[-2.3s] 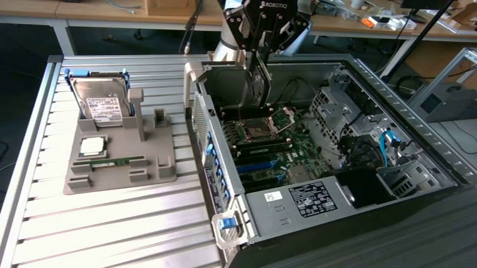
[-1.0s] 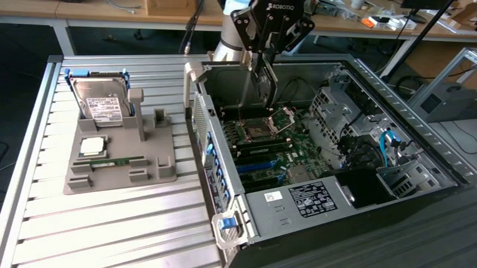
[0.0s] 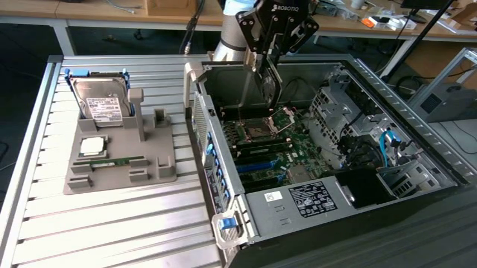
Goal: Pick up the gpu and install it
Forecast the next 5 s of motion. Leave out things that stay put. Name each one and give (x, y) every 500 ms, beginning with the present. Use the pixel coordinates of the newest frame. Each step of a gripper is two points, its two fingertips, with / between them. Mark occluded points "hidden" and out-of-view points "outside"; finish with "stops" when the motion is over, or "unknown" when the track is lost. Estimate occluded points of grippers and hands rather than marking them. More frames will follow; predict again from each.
graphics card: (267, 80) (268, 80) (269, 80) (270, 80) (271, 80) (272, 80) (274, 80) (276, 80) (278, 80) (280, 81) (282, 81)
gripper: (269, 69)/(261, 69) (270, 69)/(261, 69) (271, 70)/(262, 70) (272, 70)/(263, 70) (273, 70)/(264, 70) (274, 70)/(266, 70) (276, 71)/(267, 71) (279, 71)/(270, 71) (281, 71)/(272, 71) (283, 72)/(274, 72) (285, 72)/(276, 72)

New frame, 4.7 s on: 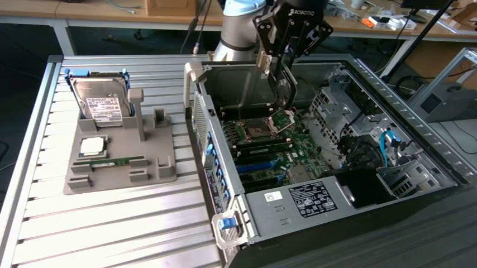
graphics card: (281, 81) (283, 81) (284, 81) (286, 81) (287, 81) (289, 81) (290, 82) (292, 82) stops
gripper: (284, 72)/(275, 72) (286, 72)/(277, 72) (288, 72)/(280, 72) (289, 72)/(281, 72) (291, 72)/(282, 72) (292, 73)/(284, 73) (294, 73)/(285, 73) (295, 73)/(287, 73) stops

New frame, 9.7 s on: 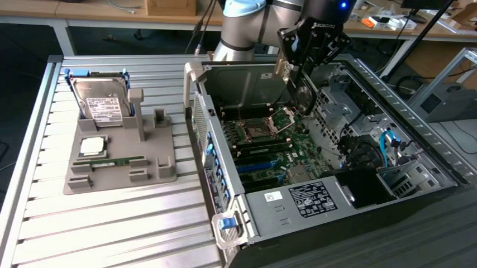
graphics card: (299, 86) (299, 87) (299, 88) (298, 89) (298, 90) (297, 92) (297, 93) (297, 94) stops
gripper: (303, 79)/(295, 79) (303, 80)/(295, 80) (303, 81)/(295, 81) (303, 83)/(295, 83) (303, 84)/(295, 85) (302, 87)/(294, 87) (301, 88)/(294, 89) (301, 89)/(294, 90) stops

